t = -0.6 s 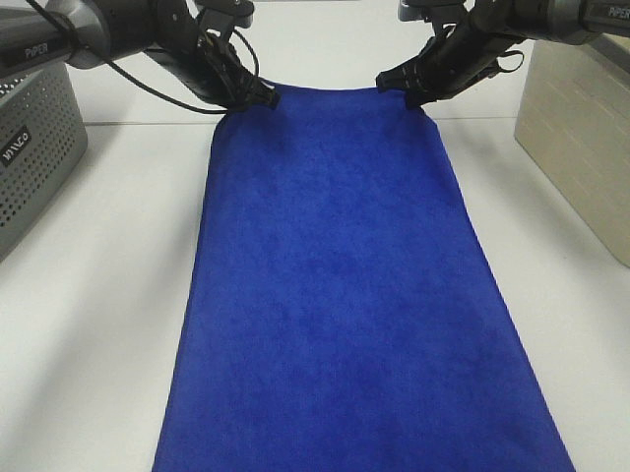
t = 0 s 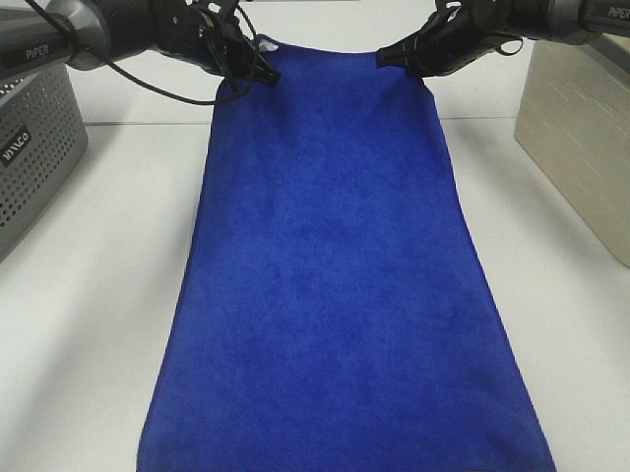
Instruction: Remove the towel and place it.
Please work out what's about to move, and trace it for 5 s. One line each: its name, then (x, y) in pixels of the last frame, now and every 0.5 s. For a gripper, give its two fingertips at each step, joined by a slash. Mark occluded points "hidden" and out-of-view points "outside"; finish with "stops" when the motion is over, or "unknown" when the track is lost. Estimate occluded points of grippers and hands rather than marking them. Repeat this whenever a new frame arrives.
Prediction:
blue towel: (337, 288) (337, 295) (337, 301) (337, 306) (337, 310) stops
left gripper: (275, 85)/(280, 76) (276, 105)/(281, 97) (278, 125)/(283, 118) (274, 133)/(282, 126) (259, 120)/(273, 112) (251, 113)/(269, 104) outside outside outside outside outside
right gripper: (379, 65)/(377, 54) (376, 86)/(374, 76) (374, 108)/(372, 98) (378, 114)/(375, 102) (394, 97)/(388, 78) (403, 88)/(396, 65) outside outside outside outside outside

